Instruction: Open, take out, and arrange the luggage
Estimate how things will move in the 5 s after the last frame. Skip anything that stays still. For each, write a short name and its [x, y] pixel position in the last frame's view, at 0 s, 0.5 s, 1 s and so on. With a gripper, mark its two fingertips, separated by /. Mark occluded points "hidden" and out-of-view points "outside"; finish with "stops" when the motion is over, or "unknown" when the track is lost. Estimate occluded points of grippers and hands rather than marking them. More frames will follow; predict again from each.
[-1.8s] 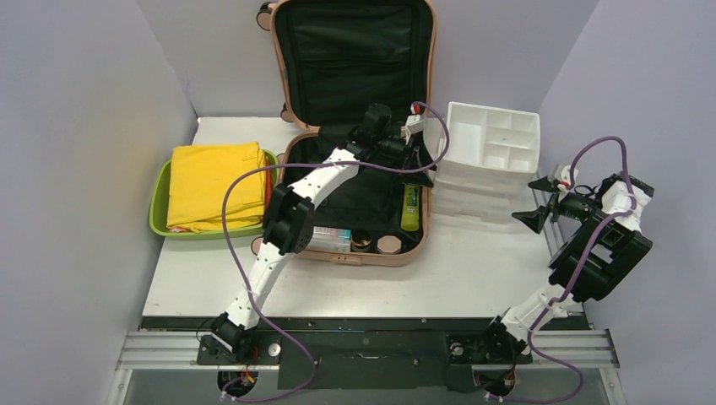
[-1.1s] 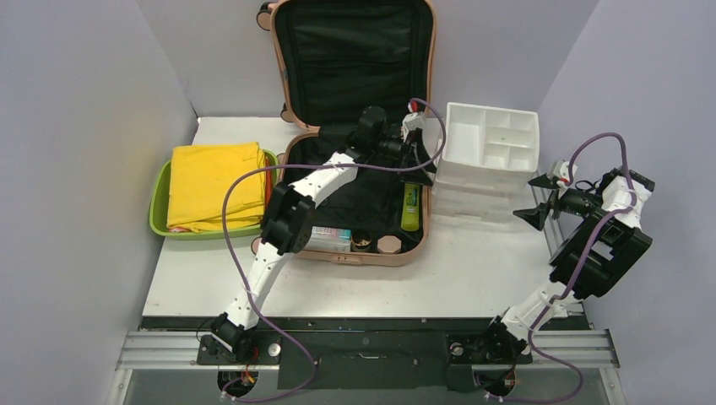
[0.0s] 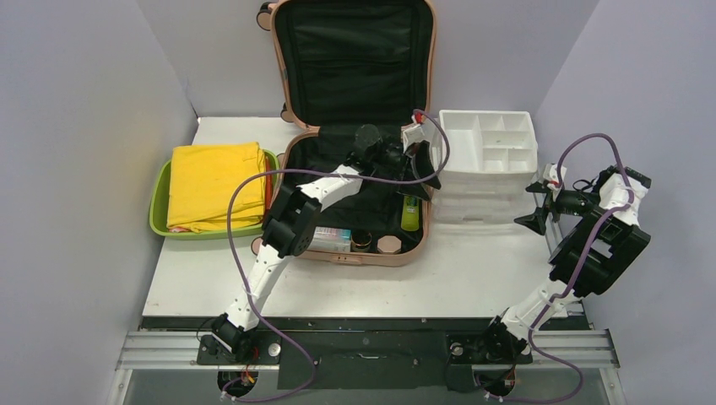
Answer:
robot's left gripper: [440, 187]/[431, 199] [440, 187]/[431, 199] [435, 162]/[426, 176] [437, 167]/[430, 181] [438, 180]/[431, 191] [439, 181]/[431, 192] [437, 186]/[430, 196] [438, 188]/[430, 198] [439, 186]/[431, 197] [441, 169]/[435, 181] [438, 175]/[435, 185]

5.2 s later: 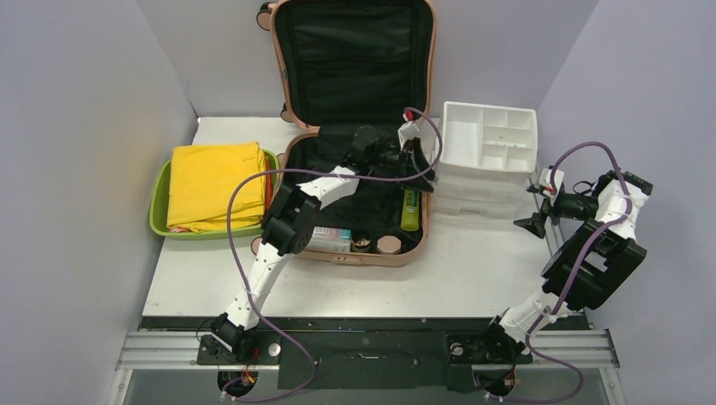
white plastic drawer organizer: [484, 161] [483, 161] [483, 164] [484, 167] [484, 169] [485, 171] [486, 173] stops
robot's left gripper: [438, 180]/[435, 190] [439, 180]/[435, 189] [440, 187]/[436, 196] [441, 191]/[436, 200] [441, 195]/[436, 202] [444, 204]/[438, 211] [443, 204]/[438, 211] [443, 208]/[437, 216] [444, 214]/[438, 221] [446, 219]/[440, 227] [438, 202]/[431, 215]
robot's right gripper: [512, 221]/[524, 189] [514, 218]/[525, 184] [515, 223]/[526, 190] [516, 228]/[528, 195] [517, 234]/[529, 200] [519, 238]/[532, 204] [519, 243]/[531, 209] [518, 252]/[530, 218] [520, 254]/[533, 221] [513, 264]/[526, 230] [517, 266]/[531, 230]

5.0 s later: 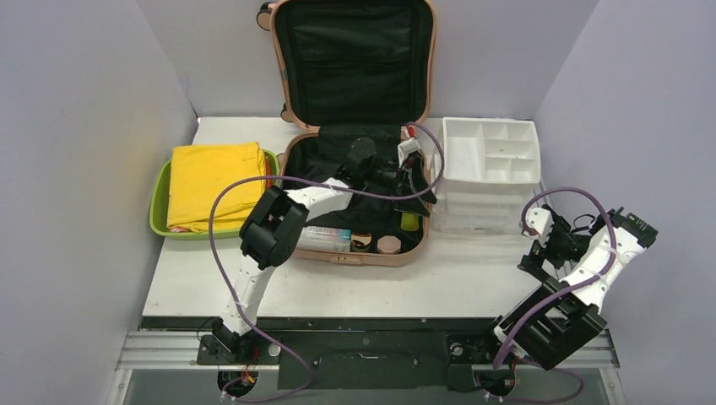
robot's left gripper: [437, 201]/[430, 213] [406, 172]/[412, 188] [331, 161]/[350, 178] [318, 178]/[336, 195] [316, 179]/[335, 196] [316, 179]/[335, 195] [316, 179]/[335, 195] [312, 179]/[331, 196] [290, 180]/[311, 200] [302, 190]/[311, 216] [313, 220]/[309, 248]
robot's right gripper: [518, 265]/[532, 230] [533, 232]/[549, 192] [503, 222]/[508, 185] [495, 240]/[493, 210] [488, 232]/[488, 227] [491, 238]/[490, 234] [496, 244]/[494, 228] [494, 224]/[497, 198] [490, 180]/[508, 152] [454, 157]/[469, 127] [427, 188]/[434, 158]

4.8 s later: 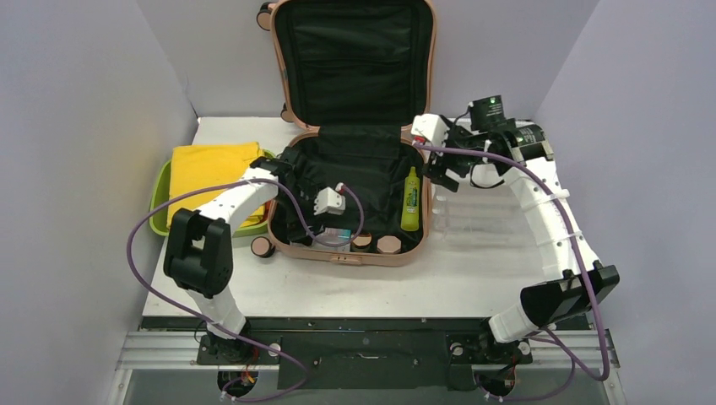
long white box: [320, 244] [320, 244] [321, 242] [324, 233] [331, 217] [337, 211] [338, 211] [338, 211] [336, 214] [338, 201] [368, 162]
robot's left gripper: [312, 216]/[311, 244] [317, 222]/[313, 245] [318, 226]/[315, 242] [318, 212]/[318, 225] [324, 185]/[323, 208] [336, 176]/[328, 202] [344, 181]/[335, 204] [343, 200]/[335, 218] [338, 215]/[336, 224] [339, 206]/[339, 210] [354, 147]/[355, 152]
robot's right gripper: [431, 181]/[440, 150] [427, 184]/[436, 154] [432, 174]/[442, 145] [431, 172]/[443, 144] [431, 171]/[442, 143] [431, 171]/[443, 142] [437, 171]/[450, 143] [438, 172]/[451, 144] [439, 171]/[451, 143] [453, 163]/[468, 135] [508, 126]/[540, 103]

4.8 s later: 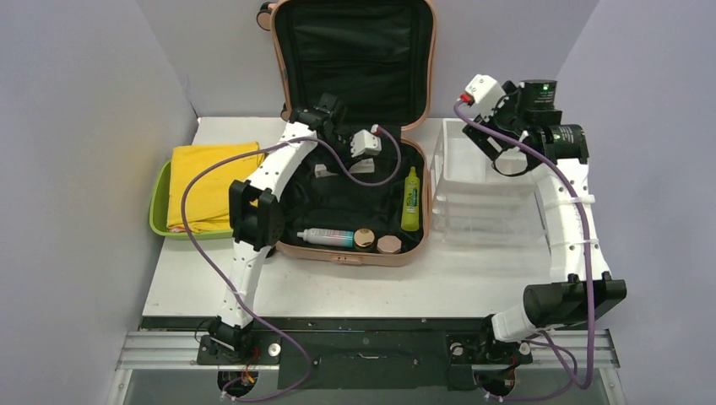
long white box: [345, 168] [403, 154] [458, 151] [477, 174] [485, 190] [489, 215] [491, 227] stops
robot's left gripper: [346, 170]/[346, 174] [399, 133]/[400, 139] [459, 153]/[459, 159] [490, 180]/[490, 187] [491, 194]/[491, 201] [489, 185]/[489, 220] [481, 139]/[491, 176] [367, 123]/[370, 156] [333, 210]/[324, 235] [340, 230]/[333, 252] [337, 233]/[336, 243]
robot's right gripper: [484, 141]/[508, 115] [537, 124]/[575, 107] [559, 143]/[602, 131] [590, 144]/[639, 139] [592, 142]/[642, 138] [590, 140]/[642, 137] [571, 143]/[618, 136] [526, 154]/[563, 137] [513, 163]/[544, 144] stops

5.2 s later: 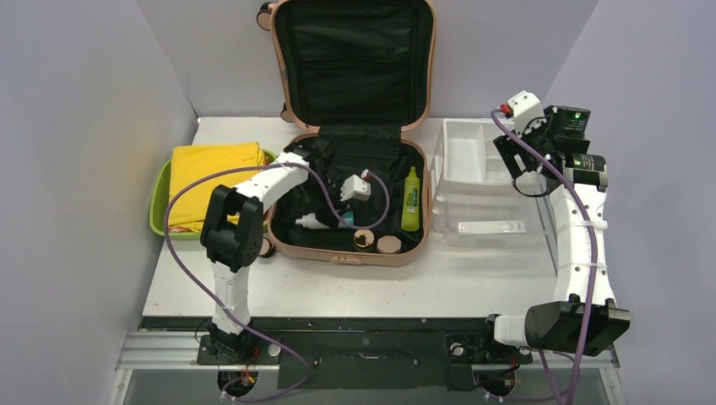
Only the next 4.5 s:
white bottle with teal end: [326, 220] [371, 164] [436, 149] [464, 164] [475, 186] [482, 200] [485, 209] [487, 213] hidden hidden
robot's left gripper: [337, 216]/[337, 226] [369, 144]/[371, 156] [451, 134]/[452, 147] [483, 153]/[481, 166] [493, 187]/[492, 199] [490, 187]/[491, 200] [489, 176]/[492, 211] [471, 154]/[481, 185] [414, 102]/[430, 134] [302, 166]/[324, 196]
robot's right gripper: [511, 160]/[542, 141] [529, 150]/[566, 134] [557, 155]/[598, 145] [565, 160]/[609, 151] [564, 156]/[608, 148] [565, 157]/[610, 149] [556, 160]/[600, 150] [513, 222]/[533, 189] [494, 250]/[510, 218] [506, 234]/[530, 207]

